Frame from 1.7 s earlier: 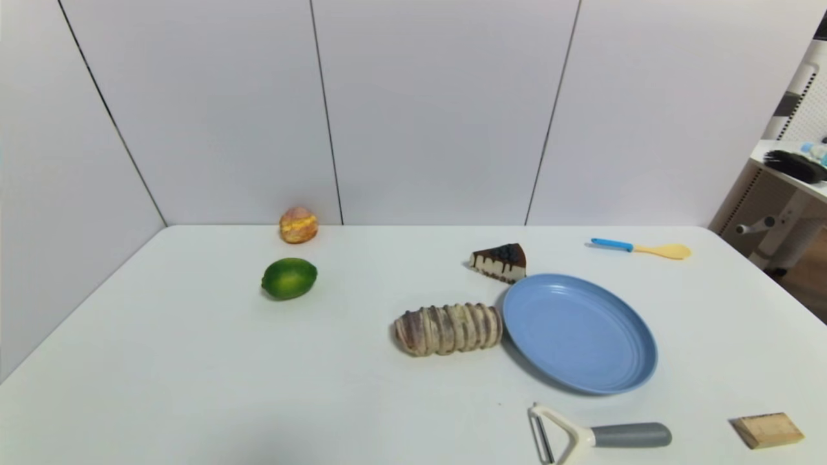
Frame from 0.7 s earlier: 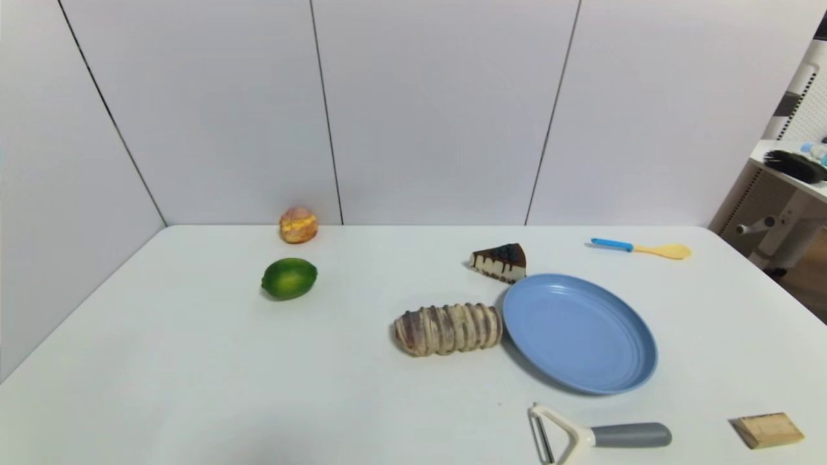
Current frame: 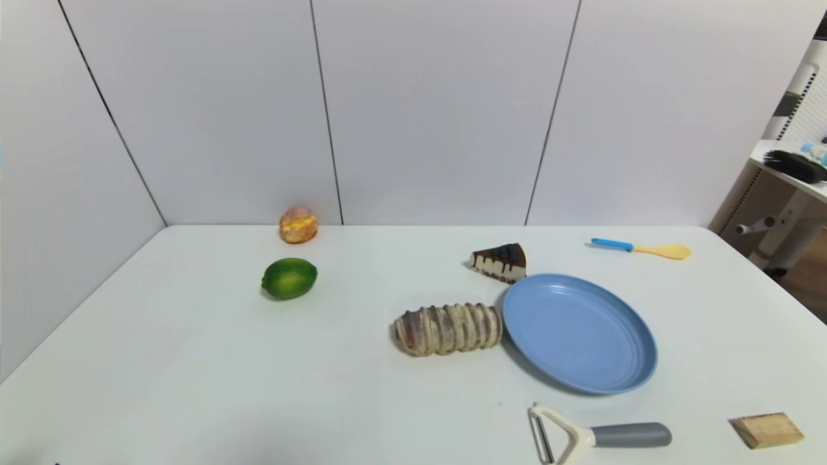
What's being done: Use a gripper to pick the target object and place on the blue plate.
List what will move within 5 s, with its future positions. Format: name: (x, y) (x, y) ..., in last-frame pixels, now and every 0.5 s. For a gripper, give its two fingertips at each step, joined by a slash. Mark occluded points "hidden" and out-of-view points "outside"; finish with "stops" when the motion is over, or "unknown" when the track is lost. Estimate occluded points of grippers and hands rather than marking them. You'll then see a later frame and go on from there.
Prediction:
robot's left gripper: outside/(52, 464) (8, 312)/(100, 331) (135, 245)/(206, 259) (226, 221)/(281, 232) (260, 208)/(308, 217) (262, 203)/(309, 211) (265, 211)/(311, 218) (273, 216)/(318, 218) (277, 221)/(321, 222) (283, 223)/(319, 224) (291, 222)/(311, 222)

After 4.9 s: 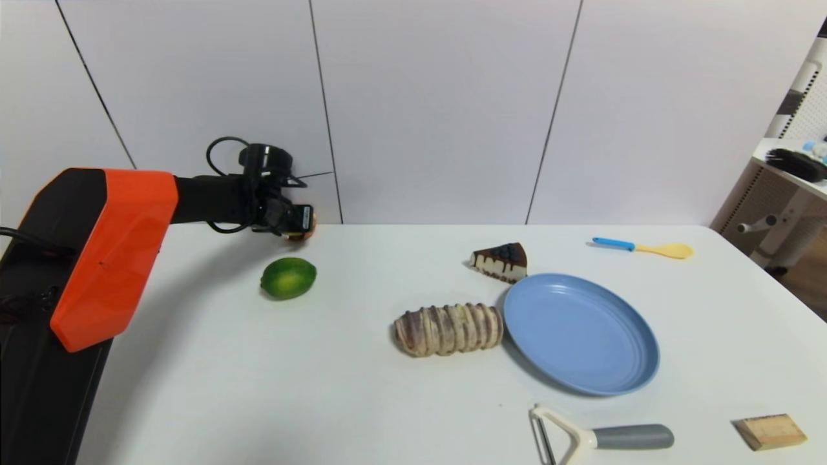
cream puff bun with yellow filling: (297, 223) (296, 219) (295, 215) (310, 216) (384, 225) (485, 247) (566, 281) (580, 314) (577, 328) stops
robot's left gripper: (291, 222)/(311, 222) (291, 220)/(312, 221) (287, 213)/(308, 213) (292, 212)/(315, 214) (374, 219)/(397, 226) (473, 241)/(498, 254) (552, 272)/(581, 291) (566, 308)/(593, 330) (562, 319)/(589, 341) (555, 309)/(600, 345) (546, 293)/(606, 340)

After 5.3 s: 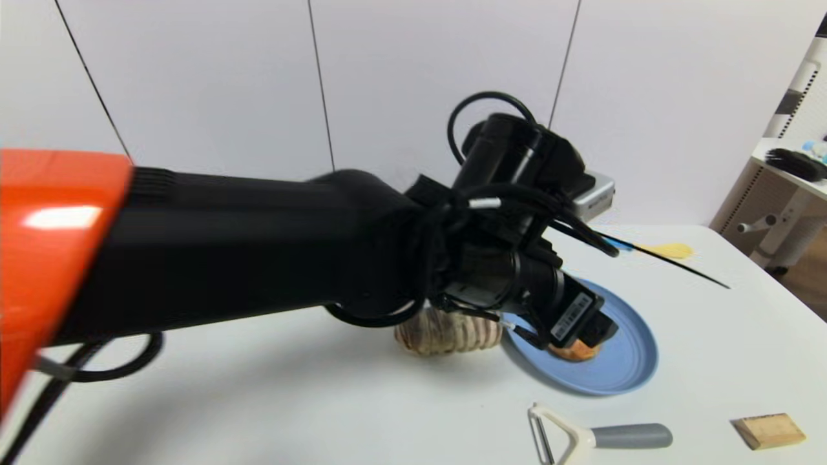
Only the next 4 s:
robot's left gripper: (539, 270)/(610, 323) (346, 282)/(406, 349) (82, 284)/(150, 327) outside outside outside stops

